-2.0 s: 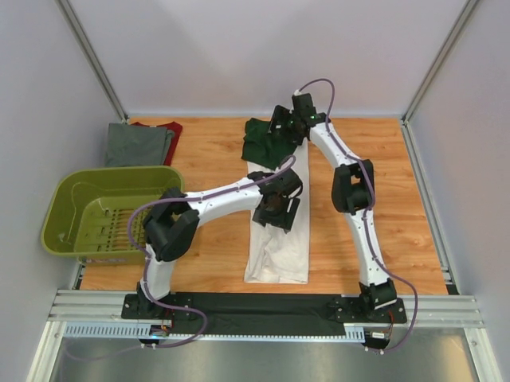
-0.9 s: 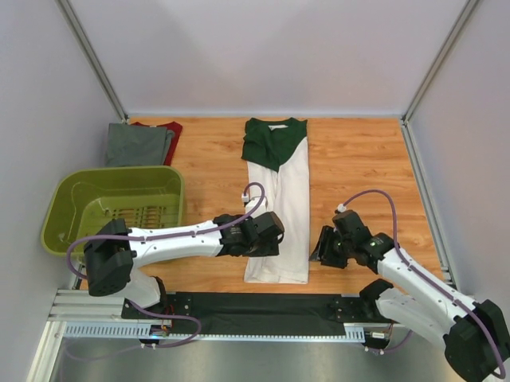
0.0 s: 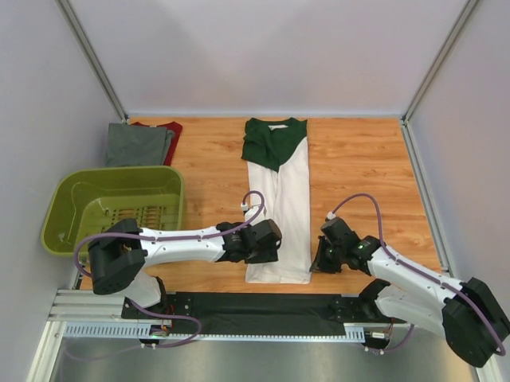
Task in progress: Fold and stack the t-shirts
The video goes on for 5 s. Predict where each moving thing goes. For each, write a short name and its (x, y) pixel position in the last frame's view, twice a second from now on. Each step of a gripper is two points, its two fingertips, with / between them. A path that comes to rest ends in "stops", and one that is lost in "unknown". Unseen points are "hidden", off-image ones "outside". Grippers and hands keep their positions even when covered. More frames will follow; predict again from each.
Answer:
robot's left gripper: (262, 257)/(277, 256) (268, 259)/(281, 257) (274, 260)/(274, 260) (292, 252)/(292, 252) (299, 249)/(299, 249) (288, 249)/(288, 249) (295, 247)/(295, 247) (297, 243)/(297, 243) (296, 243)/(296, 243) (296, 245)/(296, 245) (293, 246)/(293, 246)
robot's right gripper: (311, 270)/(311, 270) (313, 272)/(313, 272) (314, 263)/(321, 265) (322, 263)/(334, 267) (325, 257)/(339, 263) (312, 264)/(327, 270) (310, 262)/(328, 269) (304, 262)/(315, 281) (310, 263)/(329, 274) (313, 261)/(333, 262) (298, 266)/(321, 257)

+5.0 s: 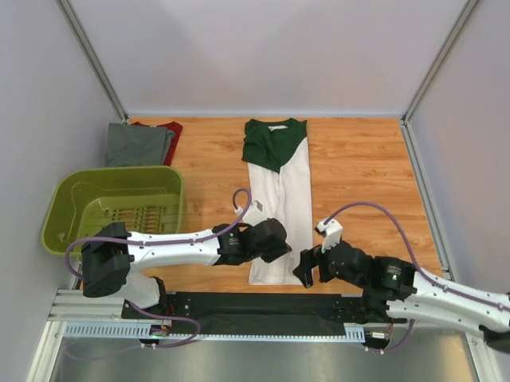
robot's left gripper: (290, 248)/(290, 248) (283, 248)/(283, 248) (278, 251)/(278, 251) (274, 250)/(274, 250) (273, 252)/(273, 252) (277, 261)/(277, 261) (282, 266)/(282, 266) (285, 272)/(285, 272) (281, 278)/(281, 278) (270, 276)/(284, 270) (247, 219)/(261, 215)
robot's right gripper: (294, 271)/(317, 259) (284, 269)/(309, 251) (281, 273)/(304, 254) (290, 267)/(308, 256) (301, 262)/(308, 260) (314, 262)/(314, 262) (321, 266)/(321, 266) (324, 269)/(324, 269) (325, 273)/(326, 273) (325, 252)/(336, 254) (306, 221)/(329, 229)

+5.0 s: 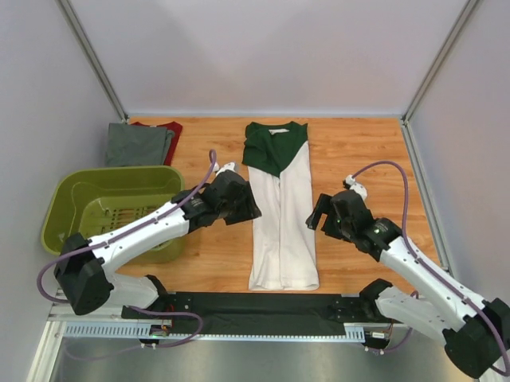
white and green t-shirt: (280, 205) (280, 205) (280, 205) (280, 205) (280, 203) (278, 192) (277, 177) (277, 173) stops
robot's left gripper: (247, 218)/(261, 215) (251, 266)/(263, 266) (247, 277)/(260, 276) (251, 279)/(263, 277) (252, 279)/(252, 279) (243, 250)/(243, 250) (248, 199)/(248, 199) (250, 185)/(250, 185) (251, 183)/(251, 183) (247, 181)/(255, 177) (237, 169)/(253, 161)
robot's right gripper: (307, 222)/(330, 230) (305, 261)/(321, 266) (306, 274)/(319, 280) (310, 277)/(318, 281) (315, 281)/(315, 281) (305, 249)/(305, 249) (307, 200)/(307, 200) (304, 182)/(304, 182) (304, 180)/(304, 180) (300, 174)/(309, 179) (302, 153)/(313, 161)

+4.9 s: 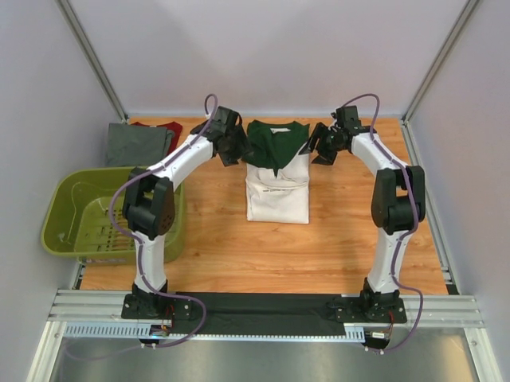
robot's left gripper: (239, 163)/(253, 155) (259, 193)/(273, 188) (273, 191)/(287, 183) (280, 170)/(293, 161) (259, 149)/(276, 143) (240, 194)/(249, 192) (244, 203)/(249, 202) (246, 208)/(251, 207) (248, 212)/(248, 212) (247, 212)/(247, 212) (243, 212)/(243, 212)
robot's right gripper: (301, 154)/(312, 162) (296, 175)/(303, 178) (311, 163)/(324, 170) (320, 162)/(333, 170) (312, 162)/(326, 169) (297, 178)/(301, 180) (302, 187)/(303, 187) (304, 189)/(307, 189) (302, 214)/(311, 216) (303, 221)/(305, 221) (308, 221)/(308, 221)

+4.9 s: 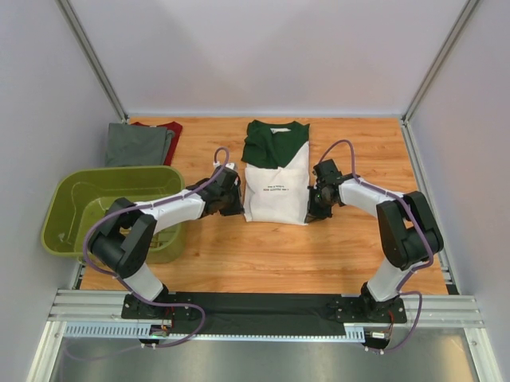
white and green t-shirt: (277, 173) (277, 173) (278, 174) (278, 174) (278, 174) (278, 174) (278, 174) (279, 181) (280, 195) (278, 198) (276, 201)
robot's left gripper: (244, 211)/(244, 211) (238, 208)/(238, 208) (240, 217)/(244, 218) (243, 220)/(250, 221) (243, 223)/(249, 224) (244, 223)/(244, 223) (238, 219)/(238, 219) (240, 228)/(240, 228) (242, 250)/(242, 250) (237, 248)/(237, 248) (231, 248)/(231, 248)
robot's right gripper: (307, 221)/(307, 221) (310, 221)/(310, 221) (312, 222)/(313, 222) (307, 214)/(316, 215) (308, 223)/(318, 224) (310, 226)/(314, 226) (313, 225)/(313, 225) (316, 231)/(316, 231) (318, 249)/(318, 249) stops

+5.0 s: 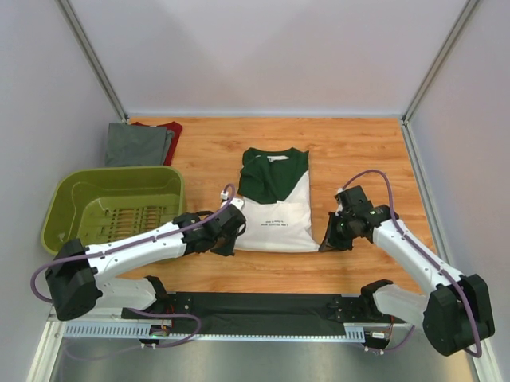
white and green t-shirt: (276, 201) (275, 196) (277, 189) (279, 183) (278, 180) (276, 172) (273, 164) (269, 163) (268, 163) (272, 167) (273, 182)
robot's left gripper: (230, 249)/(230, 249) (230, 230)/(230, 230) (230, 197)/(230, 197) (236, 174)/(236, 174) (236, 168)/(236, 168) (235, 161)/(235, 161) (232, 161)/(232, 161) (224, 163)/(230, 162) (228, 140)/(252, 135) (251, 172)/(265, 169) (237, 199)/(251, 196)
robot's right gripper: (320, 250)/(320, 250) (322, 232)/(322, 232) (324, 195)/(324, 195) (327, 171)/(327, 171) (322, 160)/(322, 160) (314, 145)/(314, 145) (302, 134)/(302, 134) (292, 134)/(306, 136) (295, 129)/(312, 131) (297, 168)/(306, 170) (294, 201)/(300, 203)

